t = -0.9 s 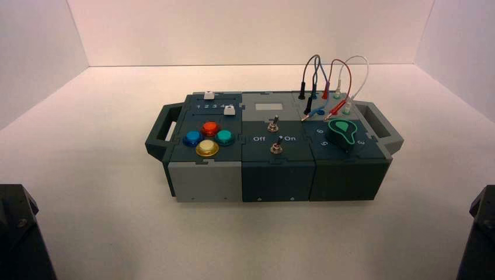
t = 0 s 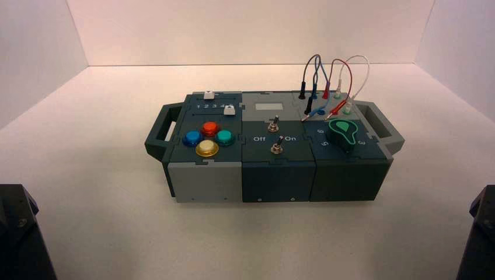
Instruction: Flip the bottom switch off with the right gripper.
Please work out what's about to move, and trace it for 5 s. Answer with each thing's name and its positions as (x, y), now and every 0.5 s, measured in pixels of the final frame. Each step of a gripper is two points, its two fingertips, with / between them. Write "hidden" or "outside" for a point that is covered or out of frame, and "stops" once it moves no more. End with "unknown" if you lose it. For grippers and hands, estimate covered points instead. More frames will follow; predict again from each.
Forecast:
robot's left gripper: outside (92, 31)/(92, 31) (135, 65)/(135, 65) (158, 103)/(158, 103) (155, 119)/(155, 119) (158, 125)/(158, 125) (166, 124)/(166, 124) (168, 131)/(168, 131) (173, 135)/(173, 135) stops
robot's right gripper: outside (342, 17)/(343, 17) (337, 51)/(338, 51) (327, 91)/(327, 91) (313, 106)/(313, 106) (301, 127)/(301, 127) (301, 135)/(302, 135) (302, 133)/(302, 133) (294, 144)/(294, 144) (288, 151)/(288, 151) (284, 143)/(285, 143)

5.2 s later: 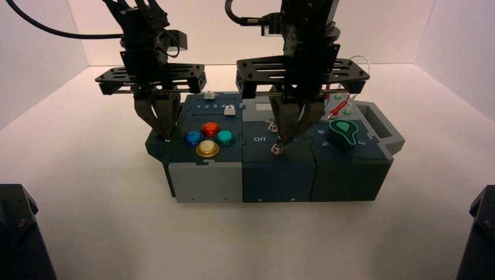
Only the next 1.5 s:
robot's left gripper: (173, 136)/(173, 136) (171, 135)/(171, 135) (166, 121)/(167, 121) (166, 108)/(166, 108)
robot's right gripper: (280, 141)/(281, 141) (275, 140)/(275, 140) (280, 119)/(281, 119) (298, 118)/(298, 118)

